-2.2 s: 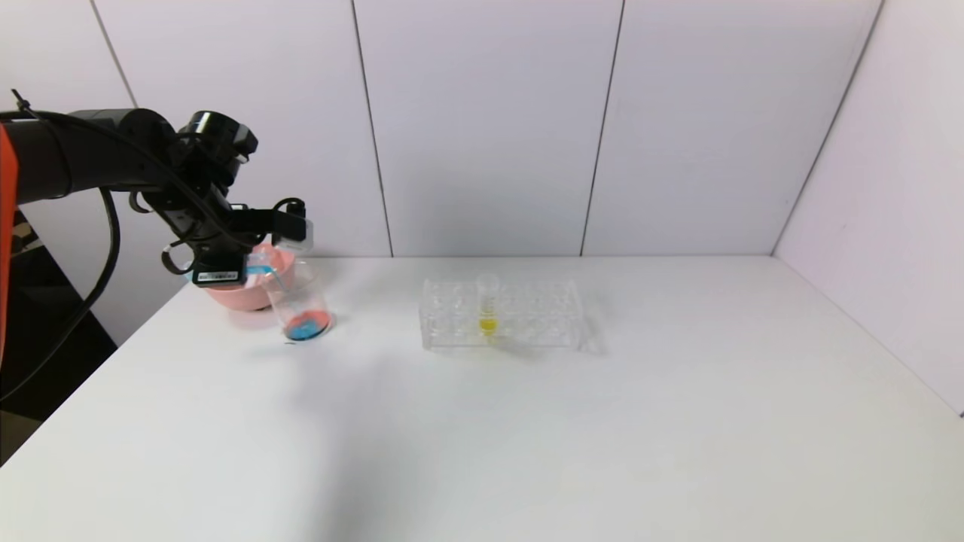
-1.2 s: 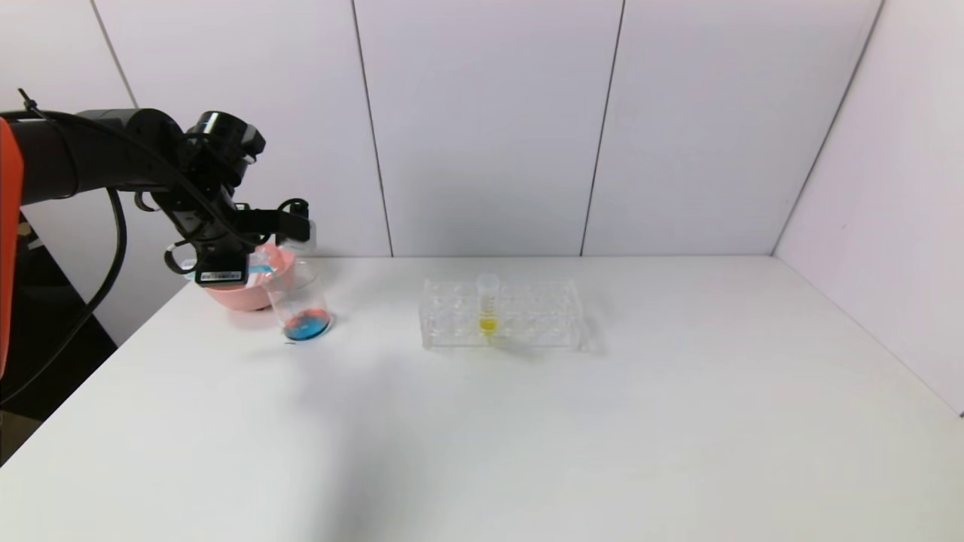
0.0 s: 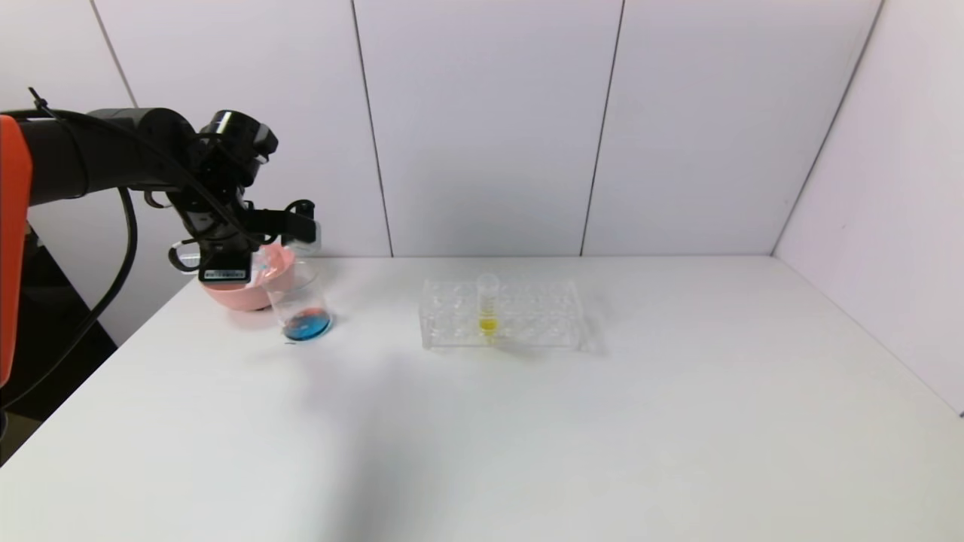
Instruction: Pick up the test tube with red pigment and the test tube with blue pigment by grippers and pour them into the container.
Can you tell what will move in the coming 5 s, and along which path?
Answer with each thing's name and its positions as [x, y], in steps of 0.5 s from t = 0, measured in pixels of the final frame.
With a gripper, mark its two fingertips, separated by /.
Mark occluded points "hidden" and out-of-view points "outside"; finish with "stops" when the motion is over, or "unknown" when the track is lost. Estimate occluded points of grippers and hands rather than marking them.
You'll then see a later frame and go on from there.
clear test tube with blue pigment: [226, 262] [224, 260] [223, 259] [221, 256] [221, 254] [224, 252] [229, 251] [238, 239] [236, 201] [228, 164] [226, 166]
robot's left gripper: [239, 255]/[238, 269] [239, 254]/[239, 269] [233, 252]/[232, 266] [228, 248]/[227, 262] [225, 244]/[223, 259] [228, 243]/[225, 257] [237, 240]/[236, 255] [256, 236]/[265, 247] [230, 180]/[246, 183] [217, 145]/[234, 145] [219, 142]/[236, 142]

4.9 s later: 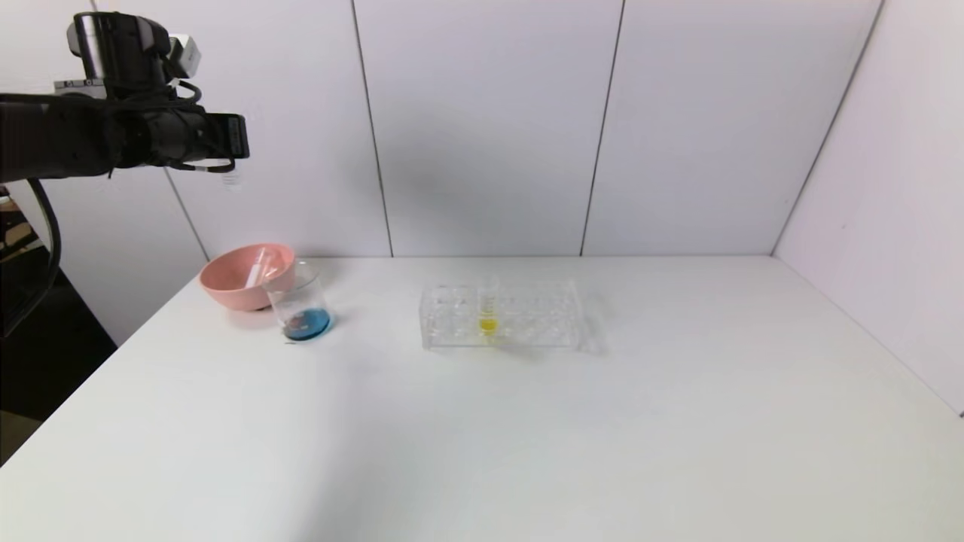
clear test tube with blue pigment: [229, 155] [220, 194] [218, 228] [216, 251] [226, 262] [236, 269] stops
robot's left gripper: [219, 136]/[236, 136] [207, 181]/[222, 180] [208, 217]/[223, 216] [209, 234]/[224, 233] [202, 237]/[224, 235] [183, 238]/[243, 233] [165, 200]/[234, 197] [105, 104]/[200, 107] [3, 145]/[118, 180] outside outside

